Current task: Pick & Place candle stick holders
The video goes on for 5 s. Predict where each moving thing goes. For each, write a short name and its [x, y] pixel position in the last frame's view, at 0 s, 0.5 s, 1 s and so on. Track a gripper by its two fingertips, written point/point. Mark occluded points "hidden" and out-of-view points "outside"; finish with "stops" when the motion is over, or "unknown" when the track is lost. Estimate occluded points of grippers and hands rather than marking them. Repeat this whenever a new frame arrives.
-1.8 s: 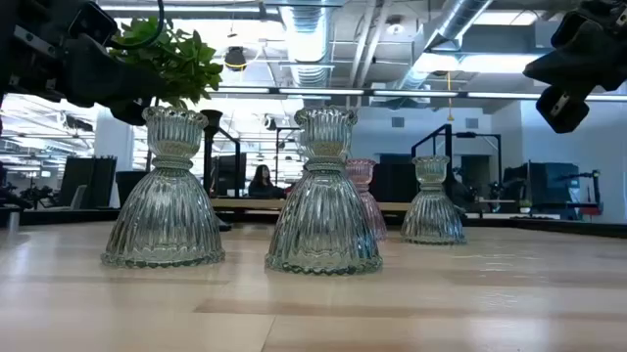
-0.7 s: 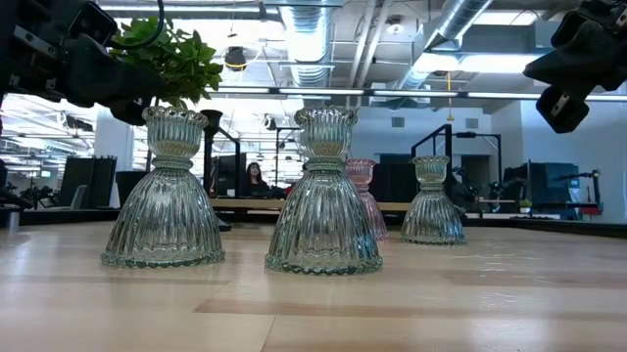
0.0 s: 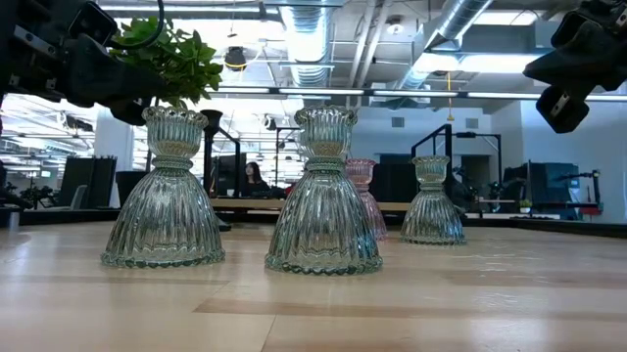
left gripper: [167, 86]/[163, 84] [164, 80]/[160, 78] [164, 74]/[161, 72] [167, 70]/[163, 68] outside outside [168, 47]/[159, 43] [176, 92]/[160, 89] [189, 134]/[166, 132] [202, 154]/[173, 153] [215, 174]/[180, 174]

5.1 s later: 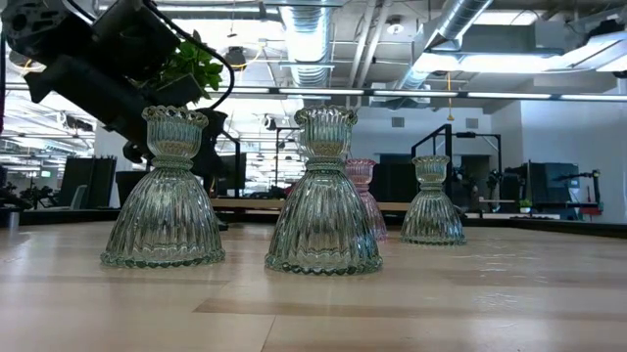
short black candlestick holder: [212, 171] [217, 170] [221, 170] [225, 169] [225, 169] [224, 168] [227, 169] stops
left gripper: [218, 178]/[181, 178] [218, 181]/[185, 181] [218, 185]/[188, 184] [218, 188]/[191, 186] [220, 189]/[191, 188] [201, 193]/[171, 190] [212, 164]/[178, 163] [216, 157]/[181, 157] [228, 154]/[193, 155] [252, 165]/[215, 167] [242, 166]/[222, 167]

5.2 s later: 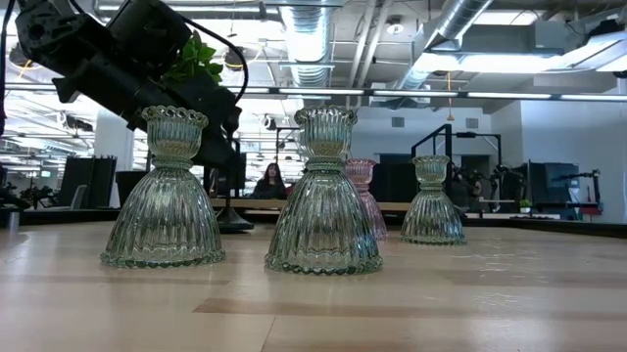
short black candlestick holder: [229, 168] [258, 138] [269, 130] [276, 125] hidden hidden hidden hidden hidden hidden hidden
left gripper: [238, 166]/[225, 167] [271, 136]/[254, 136] [279, 131]/[265, 131] [289, 131]/[277, 131] [301, 138]/[290, 138] [312, 145]/[302, 145] [320, 150]/[310, 150] [320, 153]/[310, 153] [328, 153]/[304, 154] [334, 149]/[299, 150] [339, 94]/[324, 102]

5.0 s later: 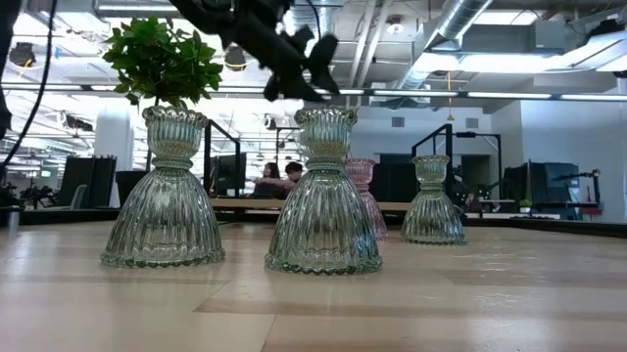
left gripper: [339, 94]/[324, 102] [342, 18]/[328, 20] outside outside outside outside outside outside outside outside outside

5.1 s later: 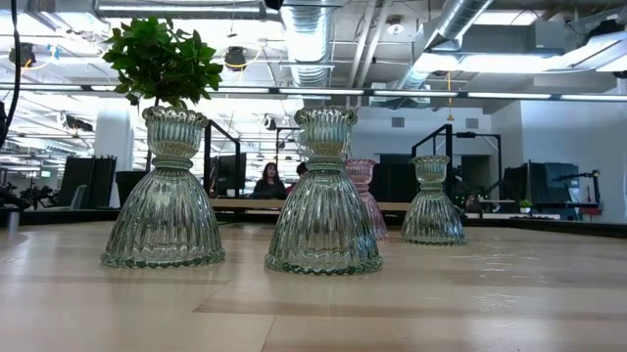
tall black candlestick holder: hidden hidden hidden hidden [529, 44] [473, 41] [408, 32] [362, 20] [340, 19] [336, 13] [334, 12]
left gripper: outside outside outside outside outside outside outside [388, 0]/[362, 2] [390, 11]/[362, 17] [393, 3]/[366, 5] [393, 2]/[369, 4]

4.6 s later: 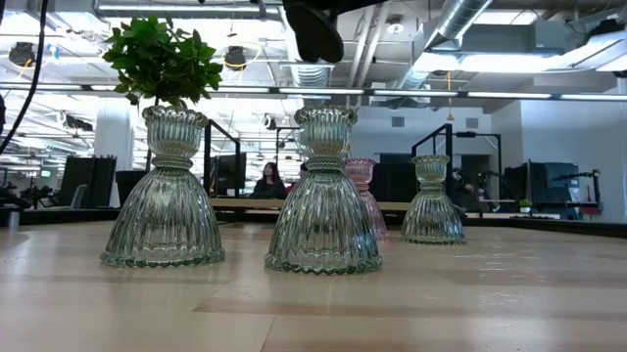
tall black candlestick holder: [335, 12] [334, 12] [334, 13] [334, 13] [339, 12] [334, 27] [331, 62] [338, 93] [341, 117] [333, 139] [327, 142]
left gripper: [394, 0]/[366, 2] [393, 2]/[370, 4] [392, 4]/[373, 6] [391, 5]/[377, 8] [387, 4]/[375, 7] [366, 27]/[352, 30] [351, 71]/[336, 72] [351, 103]/[338, 103] [350, 123]/[340, 123] [339, 143]/[329, 143] [333, 146]/[323, 146]

